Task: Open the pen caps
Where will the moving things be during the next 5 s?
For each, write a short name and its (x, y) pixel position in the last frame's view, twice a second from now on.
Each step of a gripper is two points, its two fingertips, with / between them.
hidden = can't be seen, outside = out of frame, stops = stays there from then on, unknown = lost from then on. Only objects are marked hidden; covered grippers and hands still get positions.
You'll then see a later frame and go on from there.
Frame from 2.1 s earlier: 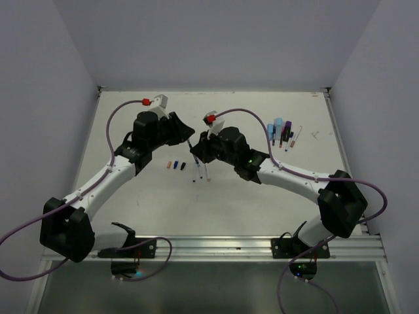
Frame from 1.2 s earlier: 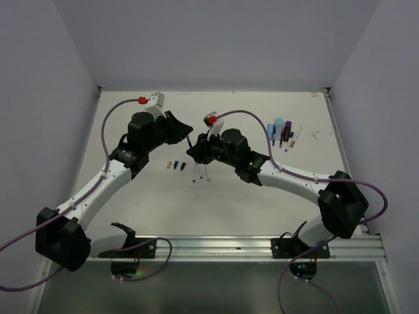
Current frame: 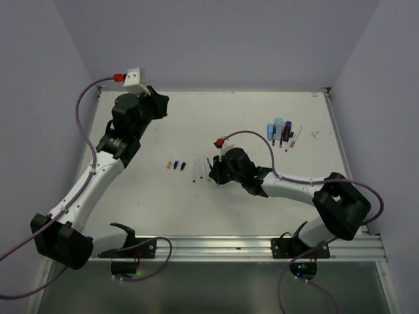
chunky translucent blue pen: (270, 132) (270, 132) (270, 132) (270, 132) hidden (269, 132) (259, 136) (235, 152) hidden hidden (225, 147)
robot's left gripper: (165, 98)/(167, 97) (164, 155)/(166, 155) (165, 163)/(167, 163) (164, 163)/(169, 164) (152, 139)/(173, 139) (144, 145)/(167, 144) (148, 141)/(170, 140) (152, 141)/(173, 141) (157, 143)/(178, 144) (162, 145)/(182, 146) (171, 144)/(189, 144)
robot's right gripper: (210, 173)/(211, 173) (213, 166)/(214, 166) (210, 169)/(214, 168) (213, 160)/(224, 159) (260, 125)/(272, 128) (263, 126)/(273, 129) (256, 130)/(265, 131) (231, 152)/(239, 148) (234, 158)/(244, 155) (232, 158)/(241, 155) (231, 158)/(234, 156)

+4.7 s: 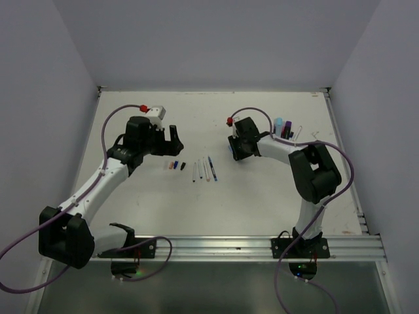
chunky translucent blue pen: (233, 151) (219, 144) (205, 150) (202, 150) (200, 150) (200, 149) (201, 147) (201, 146) (199, 146) (201, 148) (202, 149)
robot's left gripper: (163, 145)/(183, 146) (180, 143)/(196, 142) (190, 139)/(200, 137) (194, 142)/(200, 140) (195, 144)/(199, 143) (197, 141)/(200, 140) (198, 139)/(200, 138) (196, 138)/(198, 137) (190, 133)/(192, 133) (176, 131)/(182, 129) (174, 137)/(185, 135)
robot's right gripper: (234, 157)/(239, 155) (220, 152)/(224, 149) (206, 155)/(209, 152) (202, 157)/(205, 153) (202, 156)/(205, 152) (204, 155)/(207, 151) (205, 154)/(208, 150) (205, 153)/(208, 149) (207, 155)/(210, 151) (211, 159)/(214, 155) (209, 158)/(212, 155)

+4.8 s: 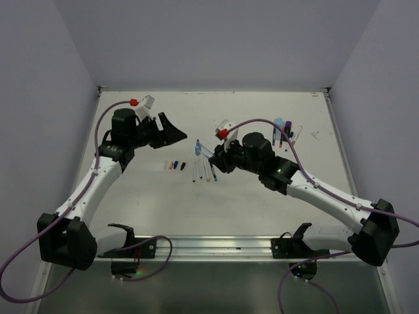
chunky translucent blue pen: (202, 150) (202, 148) (202, 146) (201, 144) (200, 142) (201, 142) (204, 141) (206, 143) (208, 148) (209, 150) (213, 153)
robot's left gripper: (175, 138)/(186, 135) (184, 139)/(196, 142) (191, 143)/(203, 145) (196, 141)/(204, 141) (200, 140)/(202, 140) (201, 141)/(203, 142) (205, 137)/(207, 138) (208, 140)/(209, 141) (210, 145)/(212, 147) (211, 145)/(212, 147) (209, 143)/(213, 150)
robot's right gripper: (209, 158)/(213, 155) (208, 158)/(211, 154) (206, 155)/(210, 151) (205, 152)/(209, 149) (205, 154)/(209, 151) (205, 159)/(216, 149) (214, 154)/(223, 142) (210, 159)/(216, 146) (206, 156)/(208, 147) (207, 156)/(208, 151) (209, 159)/(209, 157)

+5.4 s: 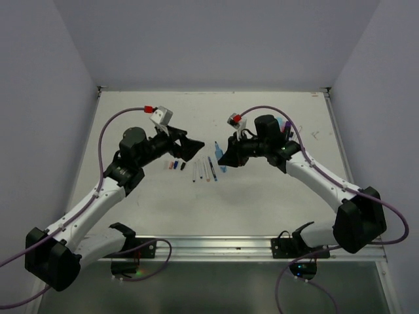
chunky translucent blue pen: (221, 157) (224, 167) stops
thin dark blue pen: hidden (274, 133) (274, 133) (274, 133) (274, 133) (267, 135) (252, 140) (207, 143) (195, 145) (193, 146) (193, 149)
clear pen cap: hidden (274, 122) (274, 122) hidden hidden hidden hidden (192, 130) (188, 131) (188, 132) (187, 134)
robot's left gripper: (187, 133)/(204, 143) (144, 135)/(167, 136) (139, 139)/(163, 140) (139, 139)/(163, 140) (138, 140)/(162, 140) (138, 140)/(162, 141) (153, 138)/(175, 138) (175, 132)/(189, 128) (186, 127)/(191, 125) (190, 128)/(192, 127) (189, 129)/(191, 129)
robot's right gripper: (219, 162)/(220, 160) (222, 170)/(224, 170) (222, 170)/(227, 169) (249, 145)/(259, 145) (270, 136)/(277, 137) (271, 140)/(273, 141) (248, 148)/(249, 148) (208, 153)/(208, 153) (199, 155)/(199, 155) (194, 158)/(198, 154) (186, 146)/(188, 145)

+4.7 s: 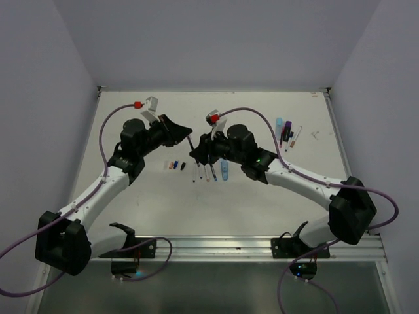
thin dark blue pen: (193, 149) (193, 149) (201, 165) (207, 168) (205, 148) stops
clear pen cap: (187, 134) (187, 135) hidden hidden (191, 127) (198, 142) stops
light blue highlighter: (278, 129) (278, 129) (278, 129) (278, 129) (278, 129) (278, 129) (278, 129) (278, 129) (278, 129) (277, 129) (263, 134)
robot's left gripper: (189, 130)/(191, 130) (188, 129)/(190, 129) (171, 103)/(173, 103) (173, 89)/(176, 89) (194, 132)/(196, 132) (197, 142)/(199, 142) (196, 142)/(201, 140) (189, 136)/(202, 132) (172, 128)/(192, 126) (166, 139)/(186, 138) (169, 138)/(189, 137)
robot's right gripper: (190, 153)/(196, 149) (187, 146)/(188, 146) (198, 173)/(199, 172) (202, 163)/(202, 163) (205, 141)/(206, 140) (202, 144)/(204, 145) (203, 143)/(209, 143) (248, 115)/(260, 118) (271, 130)/(280, 133) (273, 132)/(280, 133) (268, 134)/(272, 135)

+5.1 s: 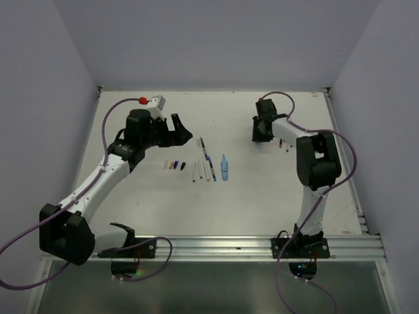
light blue highlighter: (258, 135) (212, 133) (196, 137) (194, 139) (194, 143) (197, 141) (199, 142) (205, 166) (208, 162) (209, 143) (211, 142)
light blue highlighter cap: hidden (200, 124) hidden hidden (191, 132) (195, 130) (198, 131) (191, 111) (186, 106) (187, 124) (188, 139)
robot's left gripper: (173, 136)/(191, 135) (185, 130)/(200, 128) (191, 131)/(203, 128) (195, 128)/(198, 128) (194, 128)/(197, 129) (200, 129)/(203, 131) (202, 129)/(204, 131) (201, 112)/(203, 114) (189, 94)/(192, 96) (188, 128)/(191, 128) (189, 141)/(192, 141)
robot's right gripper: (255, 140)/(259, 140) (210, 139)/(214, 137) (196, 147)/(200, 144) (196, 147)/(200, 145) (200, 142)/(209, 135) (194, 150)/(198, 142) (195, 151)/(195, 149) (202, 173)/(202, 171) (206, 175)/(207, 174) (205, 143)/(208, 142) (209, 148)/(211, 147)

